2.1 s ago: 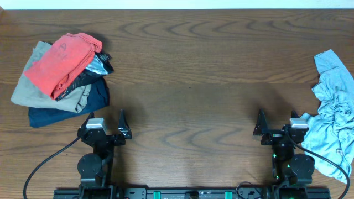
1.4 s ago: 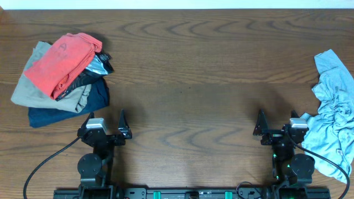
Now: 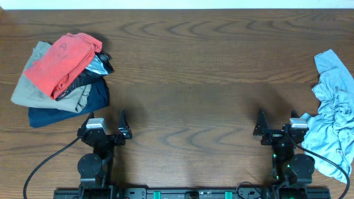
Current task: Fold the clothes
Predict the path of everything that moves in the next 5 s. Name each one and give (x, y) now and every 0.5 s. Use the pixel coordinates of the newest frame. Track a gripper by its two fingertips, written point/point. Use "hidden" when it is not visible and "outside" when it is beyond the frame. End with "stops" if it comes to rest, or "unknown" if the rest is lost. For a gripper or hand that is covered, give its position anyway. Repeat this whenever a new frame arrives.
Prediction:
light blue t-shirt: (334, 119) (334, 119) (334, 119) (334, 119) (334, 119) (329, 117) (264, 102) (239, 95) (239, 95) (231, 89) (214, 77)
robot's left gripper: (93, 114)/(122, 112) (93, 114)/(121, 112) (100, 118)/(126, 115) (108, 113)/(134, 109) (110, 112)/(135, 107) (110, 112)/(135, 107) (110, 109)/(135, 104) (112, 107)/(136, 100) (151, 111)/(175, 108) (185, 111)/(185, 111) (126, 44)/(143, 39)
robot's right gripper: (261, 110)/(290, 111) (259, 110)/(288, 111) (258, 116)/(287, 117) (260, 112)/(289, 116) (291, 123)/(314, 137) (294, 134)/(294, 134) (200, 100)/(205, 98) (228, 103)/(251, 104) (261, 108)/(286, 118) (266, 111)/(291, 121) (267, 113)/(293, 123)

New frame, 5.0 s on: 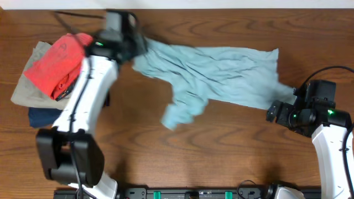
light blue t-shirt: (215, 77) (209, 73) (208, 79) (207, 85) (206, 90) (206, 90) (205, 90) (202, 89) stops
robot's left gripper: (132, 44)/(145, 41) (137, 93)/(161, 88) (165, 109)/(166, 109) (177, 148)/(187, 146) (164, 127)/(183, 127) (165, 136)/(175, 134) (173, 131)/(173, 131) (116, 93)/(123, 89) (120, 118)/(136, 111) (124, 109)/(140, 105) (131, 105)/(139, 103)

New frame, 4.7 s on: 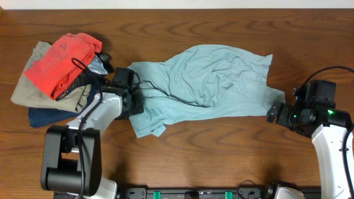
light blue t-shirt: (200, 88) (200, 88) (200, 90) (195, 90) (195, 90) (195, 90) (195, 90) (194, 91) (202, 90) (220, 91) (231, 82)
robot's left gripper: (128, 109)/(139, 107) (135, 104)/(136, 104) (135, 124)/(136, 124) (111, 113)/(112, 113) (114, 116)/(115, 116) (115, 116)/(115, 116) (115, 116)/(115, 116) (115, 116)/(115, 116) (107, 94)/(108, 93) (87, 65)/(88, 64) (118, 54)/(119, 54)
robot's right gripper: (268, 113)/(294, 124) (268, 113)/(294, 124) (268, 113)/(294, 124) (266, 107)/(290, 117) (259, 110)/(281, 118) (252, 116)/(269, 121) (261, 114)/(261, 114) (266, 115)/(266, 115) (318, 91)/(318, 91) outside (344, 68)/(344, 68)

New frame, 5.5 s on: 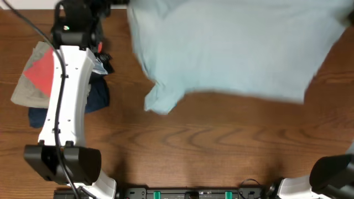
light blue t-shirt: (231, 48) (227, 40) (222, 67) (219, 89) (217, 84) (216, 73) (216, 74) (216, 78) (216, 88) (217, 96) (217, 102)
robot's left gripper: outside outside (145, 98)/(146, 98) (140, 136)/(141, 136) (132, 98)/(133, 98) (137, 78)/(137, 78) (123, 91)/(142, 86) (124, 98)/(141, 94) (132, 118)/(132, 118) (123, 128)/(134, 125) (134, 120)/(147, 119)
robot's right gripper: outside outside (316, 103)/(316, 103) (314, 137)/(314, 137) (317, 115)/(317, 115) (315, 90)/(316, 91) (303, 87)/(316, 97) (298, 106)/(307, 112) (308, 129)/(308, 129) (308, 131)/(321, 141) (311, 111)/(326, 123)

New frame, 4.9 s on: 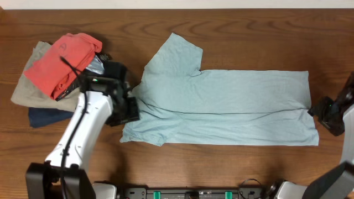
robot's left gripper: (126, 119)/(139, 117) (160, 134)/(173, 138) (157, 140)/(170, 145) (157, 144)/(165, 147) (160, 146)/(160, 146) (165, 121)/(177, 126) (150, 72)/(166, 74) (146, 47)/(163, 47) (150, 56)/(166, 56) (160, 61)/(171, 62) (168, 64)/(168, 64)
robot's right gripper: (313, 114)/(328, 126) (305, 111)/(322, 123) (305, 111)/(321, 123) (305, 111)/(321, 123) (305, 111)/(321, 123) (305, 110)/(322, 123) (305, 109)/(322, 123) (304, 109)/(321, 122) (302, 110)/(320, 124) (302, 110)/(320, 124) (309, 100)/(326, 112)

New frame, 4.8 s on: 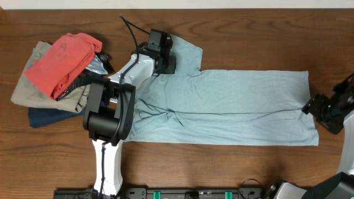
light blue t-shirt: (217, 102) (217, 103) (218, 104) (218, 104) (218, 107) (217, 119) (217, 124) stops
robot's left gripper: (170, 64)/(170, 64) (166, 59)/(166, 59) (164, 66)/(164, 66) (163, 68)/(164, 68) (153, 68)/(154, 68) (147, 97)/(148, 97) (152, 122)/(153, 122) (143, 129)/(156, 129) (147, 119)/(160, 119) (142, 113)/(156, 113) (131, 106)/(145, 104)
robot's right gripper: (304, 108)/(322, 121) (313, 85)/(330, 96) (299, 73)/(313, 81) (302, 75)/(302, 75) (309, 82)/(309, 82) (320, 104)/(320, 104) (321, 111)/(321, 111) (321, 121)/(328, 125) (311, 116)/(328, 126) (303, 118)/(325, 129) (297, 123)/(319, 132)

